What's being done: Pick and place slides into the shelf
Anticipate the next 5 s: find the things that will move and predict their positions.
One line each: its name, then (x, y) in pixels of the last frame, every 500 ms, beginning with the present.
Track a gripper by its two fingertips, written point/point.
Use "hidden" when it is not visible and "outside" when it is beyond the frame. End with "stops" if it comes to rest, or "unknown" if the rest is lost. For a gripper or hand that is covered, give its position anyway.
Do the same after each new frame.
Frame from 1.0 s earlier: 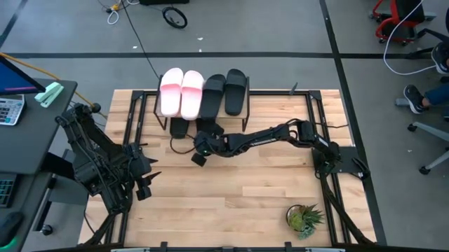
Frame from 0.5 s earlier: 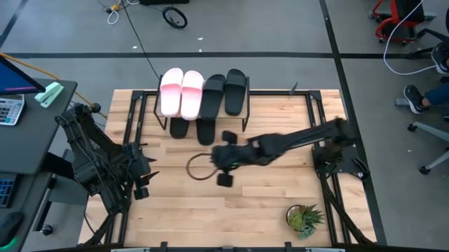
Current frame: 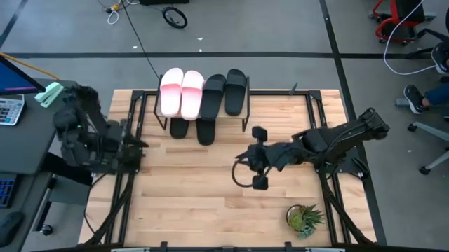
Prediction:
robot's left gripper: (147, 144)/(146, 154) (150, 177)/(143, 186) (163, 160)/(159, 170) (169, 146)/(167, 156) (169, 138)/(168, 148) (171, 139)/(171, 148) (168, 138)/(168, 147) (170, 139)/(169, 148) (172, 141)/(171, 149) stops
robot's right gripper: (235, 161)/(235, 158) (249, 168)/(249, 165) (255, 156)/(255, 153) (255, 144)/(255, 142) (268, 141)/(268, 138) (267, 137)/(267, 134) (267, 138)/(267, 135) (267, 138)/(267, 136) (267, 138)/(267, 136) (267, 139)/(267, 136) (270, 140)/(270, 137)

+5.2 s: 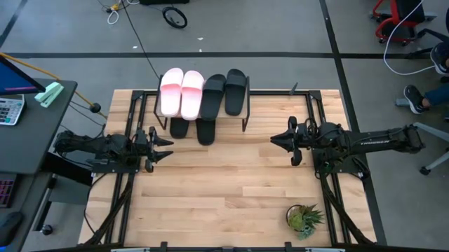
robot's right gripper: (270, 141)/(270, 138) (269, 140)/(269, 138) (275, 141)/(274, 139) (275, 143)/(274, 140) (274, 146)/(273, 143) (273, 150)/(273, 148) stops

